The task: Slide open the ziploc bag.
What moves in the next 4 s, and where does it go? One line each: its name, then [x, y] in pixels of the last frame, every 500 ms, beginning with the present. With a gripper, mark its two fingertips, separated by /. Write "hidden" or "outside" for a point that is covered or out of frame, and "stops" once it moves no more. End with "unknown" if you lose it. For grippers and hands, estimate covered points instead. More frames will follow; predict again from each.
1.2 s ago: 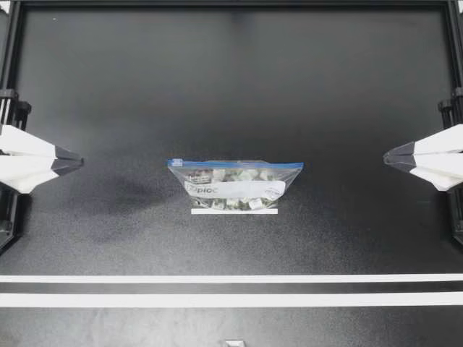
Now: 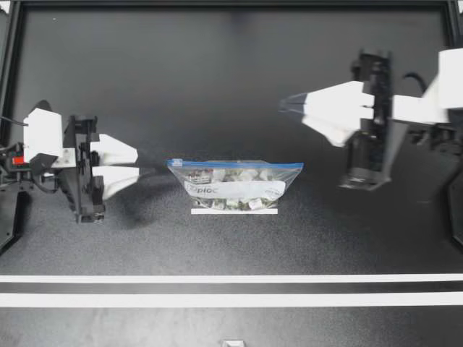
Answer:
robot's left gripper: [146, 148]/[149, 164] [168, 147]/[172, 178] [173, 159]/[173, 163] [173, 161]/[173, 161] [173, 162]/[173, 162] [173, 160]/[173, 160] [172, 161]/[172, 161] [167, 160]/[167, 160] [167, 160]/[167, 160]
robot's right gripper: [288, 105]/[288, 103] [212, 128]/[217, 91] [189, 162]/[191, 119] [186, 187]/[186, 143] [186, 172]/[186, 158] [206, 167]/[205, 162] [260, 165]/[260, 160] [298, 166]/[298, 161] [303, 166]/[303, 161]

